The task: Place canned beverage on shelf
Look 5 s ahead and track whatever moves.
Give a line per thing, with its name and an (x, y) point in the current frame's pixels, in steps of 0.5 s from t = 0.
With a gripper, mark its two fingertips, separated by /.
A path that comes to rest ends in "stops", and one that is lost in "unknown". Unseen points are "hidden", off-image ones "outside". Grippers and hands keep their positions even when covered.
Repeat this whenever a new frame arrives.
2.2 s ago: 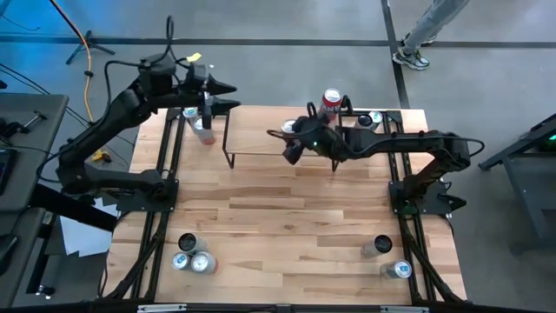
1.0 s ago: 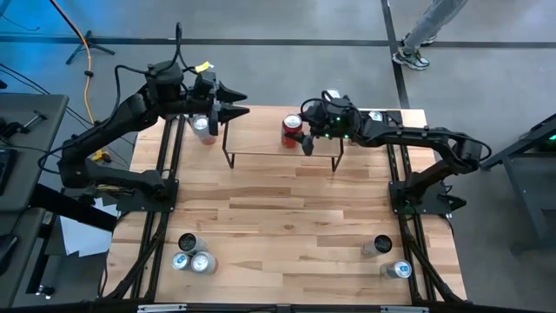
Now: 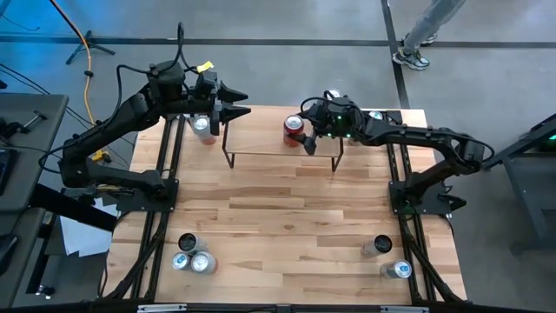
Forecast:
red soda can: (293, 130) (294, 129) (296, 128) (296, 128) (296, 128) (296, 127) (296, 126) (296, 125) hidden hidden (325, 124)
robot's right gripper: (288, 135)/(294, 117) (299, 130)/(307, 112) (311, 131)/(320, 127) (307, 139)/(317, 138) (298, 148)/(319, 143) (281, 142)/(302, 141) (281, 132)/(303, 132) (284, 121)/(304, 122) (283, 118)/(303, 118) (286, 123)/(303, 118) (312, 132)/(326, 124)

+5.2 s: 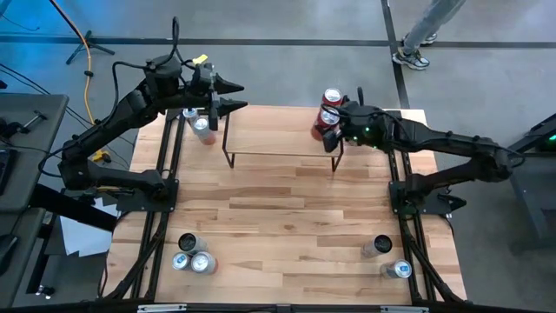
robot's left gripper: (244, 90)/(246, 102) (252, 102)/(252, 114) (253, 104)/(252, 117) (253, 104)/(252, 117) (253, 105)/(252, 118) (253, 106)/(252, 119) (253, 106)/(252, 119) (253, 106)/(252, 119) (252, 103)/(252, 116) (251, 107)/(251, 119) (250, 108)/(249, 120)
robot's right gripper: (316, 127)/(328, 117) (317, 128)/(326, 116) (319, 124)/(329, 113) (318, 125)/(329, 114) (319, 125)/(330, 116) (313, 127)/(324, 118) (318, 134)/(332, 122) (328, 130)/(341, 118) (327, 100)/(335, 92) (298, 112)/(307, 100) (287, 113)/(294, 103)

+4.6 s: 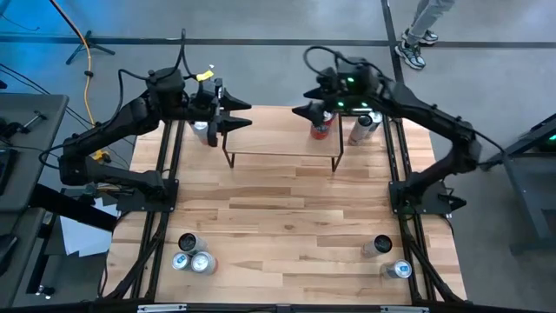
robot's right gripper: (292, 111)/(302, 97) (292, 110)/(295, 107) (302, 115)/(302, 115) (307, 121)/(307, 121) (311, 128)/(311, 128) (312, 127)/(312, 127) (313, 126)/(313, 126) (315, 123)/(315, 123) (308, 116)/(308, 116) (310, 116)/(310, 116) (315, 118)/(315, 118)

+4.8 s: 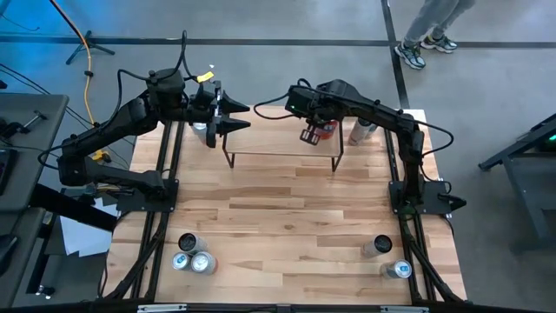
robot's left gripper: (249, 110)/(249, 122) (249, 110)/(249, 122) (245, 104)/(245, 116) (238, 104)/(238, 117) (231, 103)/(230, 117) stops
robot's right gripper: (315, 118)/(315, 118) (317, 114)/(317, 114) (304, 135)/(304, 135) (323, 151)/(323, 151) (305, 150)/(305, 150) (311, 138)/(311, 138) (313, 132)/(313, 132) (320, 131)/(320, 131) (327, 125)/(327, 125) (324, 134)/(324, 134) (334, 92)/(334, 92)

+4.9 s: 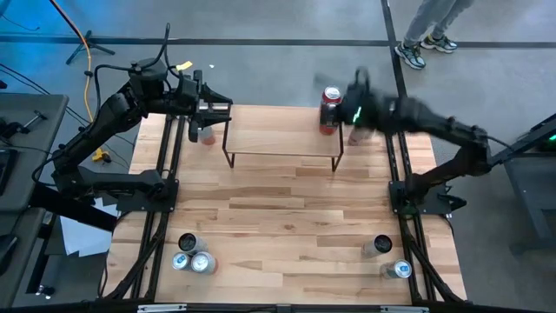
robot's left gripper: (231, 102)/(230, 116) (231, 102)/(230, 114) (231, 100)/(231, 111) (231, 100)/(231, 111) (231, 102)/(231, 112) (231, 102)/(231, 112) (231, 101)/(231, 111) (230, 98)/(231, 109) (248, 132)/(242, 143) (251, 138)/(246, 151) (254, 140)/(254, 153)
robot's right gripper: (329, 109)/(329, 109) (337, 72)/(337, 72) (325, 86)/(325, 86) (325, 93)/(325, 93) (325, 99)/(325, 99) (323, 89)/(323, 89) (340, 52)/(340, 52) (328, 104)/(328, 104) (322, 131)/(322, 131) (316, 142)/(316, 142) (316, 147)/(316, 146)

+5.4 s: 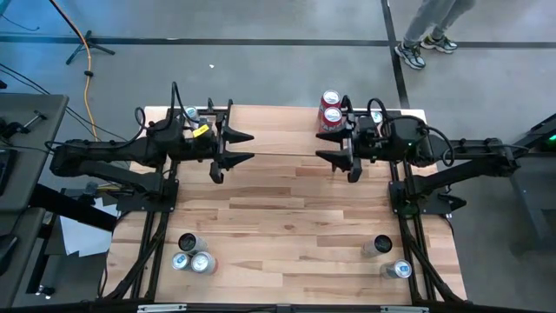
slim silver can with black top: (376, 246) (376, 246) (376, 246) (376, 246) (376, 246) (376, 246) (352, 211) (312, 151) (297, 153) (282, 155) (274, 156)
robot's left gripper: (254, 139)/(254, 152) (254, 139)/(254, 152) (253, 125)/(255, 138) (254, 129)/(254, 141) (255, 131)/(255, 143) (255, 131)/(255, 142) (250, 115)/(250, 127) (251, 123)/(249, 140) (264, 145)/(264, 164) (271, 148)/(270, 167) (267, 152)/(266, 171)
robot's right gripper: (316, 152)/(316, 136) (318, 154)/(317, 134) (361, 210)/(379, 200) (371, 243)/(395, 239) (371, 248)/(394, 245) (372, 250)/(388, 248) (358, 223)/(370, 220) (322, 161)/(330, 153) (294, 162)/(298, 150) (290, 165)/(293, 151) (282, 166)/(282, 152)

